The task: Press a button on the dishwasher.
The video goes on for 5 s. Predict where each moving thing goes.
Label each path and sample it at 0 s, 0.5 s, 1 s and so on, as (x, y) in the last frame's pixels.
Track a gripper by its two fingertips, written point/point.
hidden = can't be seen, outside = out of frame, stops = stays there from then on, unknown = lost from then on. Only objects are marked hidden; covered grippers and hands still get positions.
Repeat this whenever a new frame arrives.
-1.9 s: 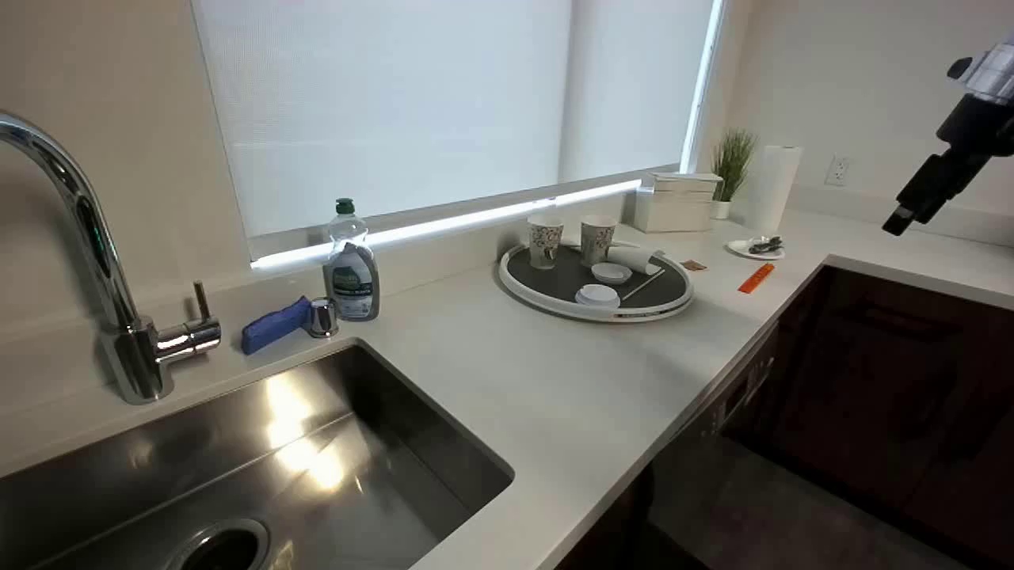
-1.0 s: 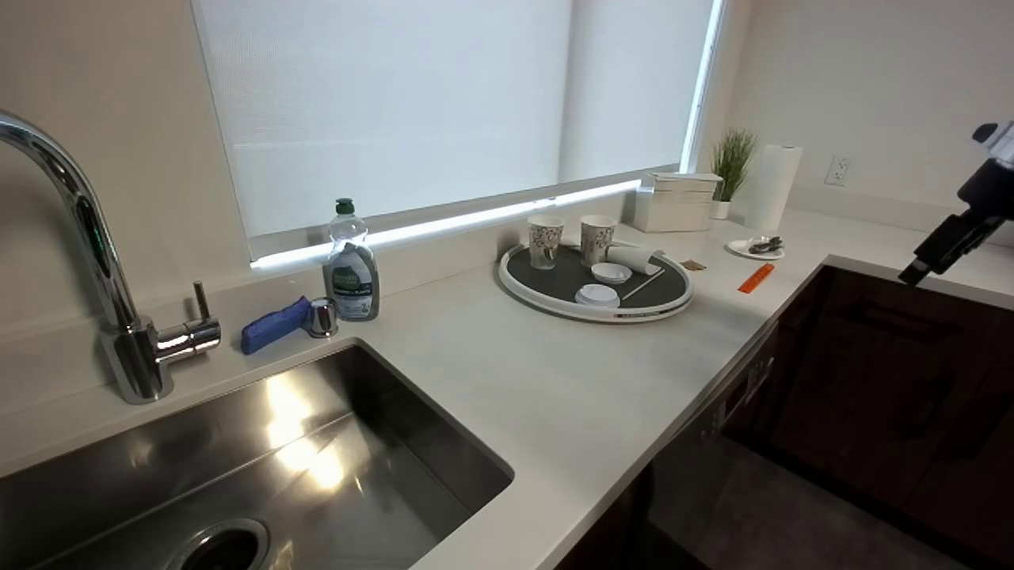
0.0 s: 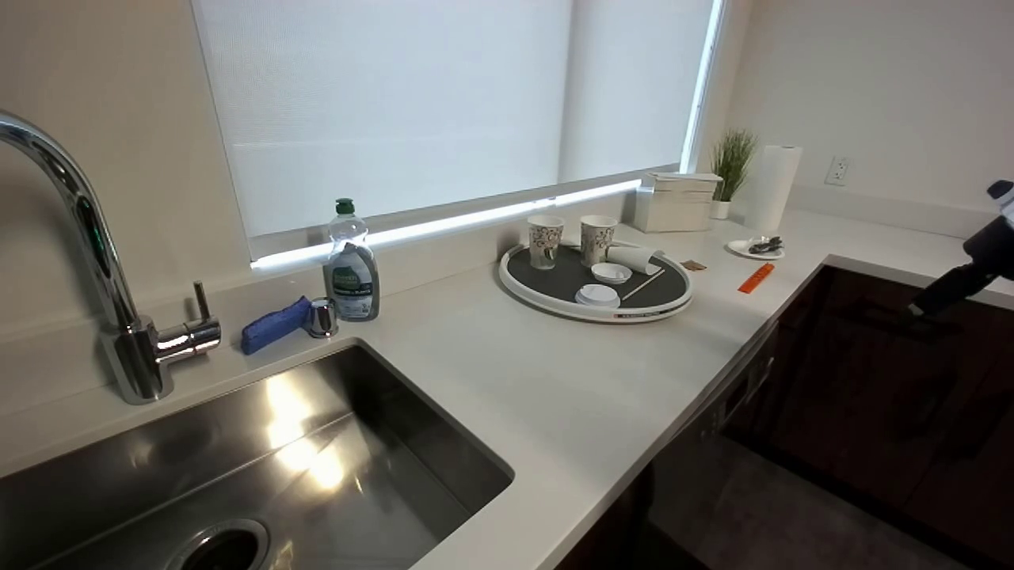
gripper: (923, 311)/(900, 321) (922, 324)/(897, 338) (917, 360)/(901, 376) (907, 365)/(887, 378) (894, 375)/(872, 387) (899, 392)/(873, 403) (877, 405)/(850, 415) (835, 398)/(812, 405) (827, 394)/(805, 402) (809, 391)/(790, 400) (782, 387)/(774, 391)

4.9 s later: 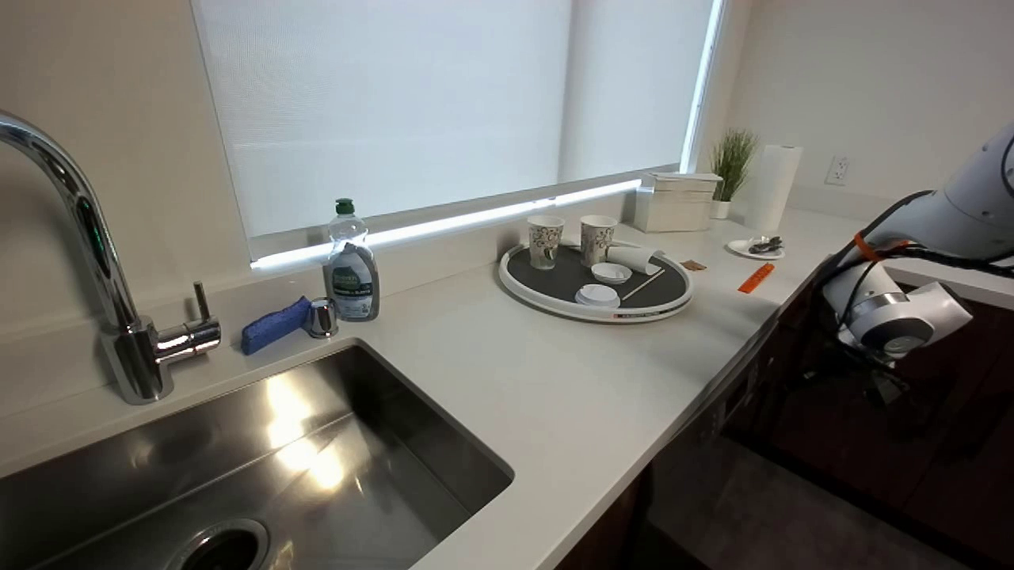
gripper: (786, 388)/(776, 393) (764, 384)/(764, 384) (763, 384)/(763, 384) (761, 386)/(761, 386) (756, 392)/(756, 392) (751, 397)/(751, 398) (748, 401)/(748, 401) (749, 402)/(749, 402) (753, 402)/(753, 402) (780, 403)/(780, 403) (822, 404)/(815, 411)

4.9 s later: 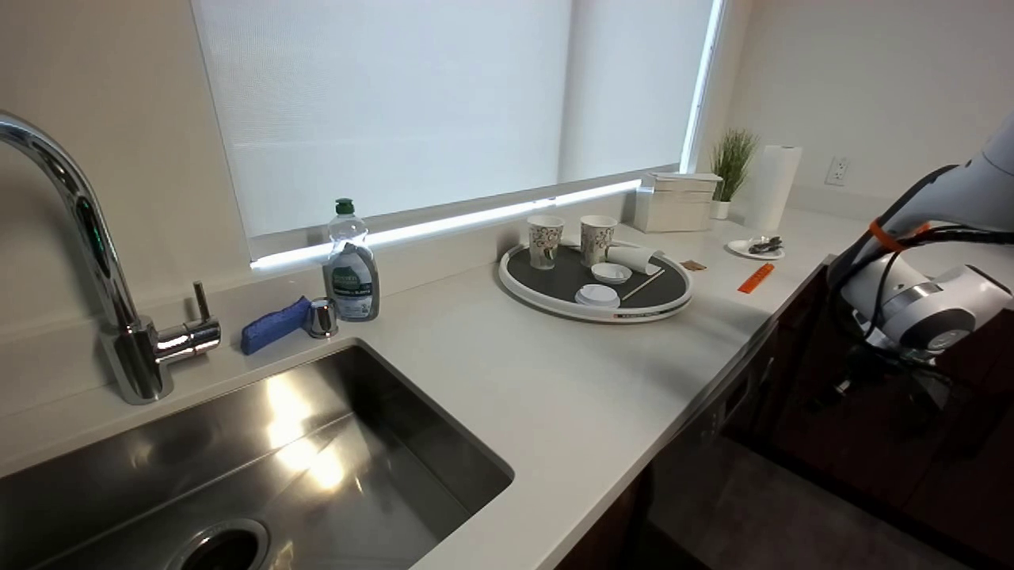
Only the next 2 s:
gripper: (811, 404)/(807, 408) (847, 399)/(833, 412) (871, 389)/(852, 404) (875, 378)/(857, 394) (873, 374)/(855, 390)

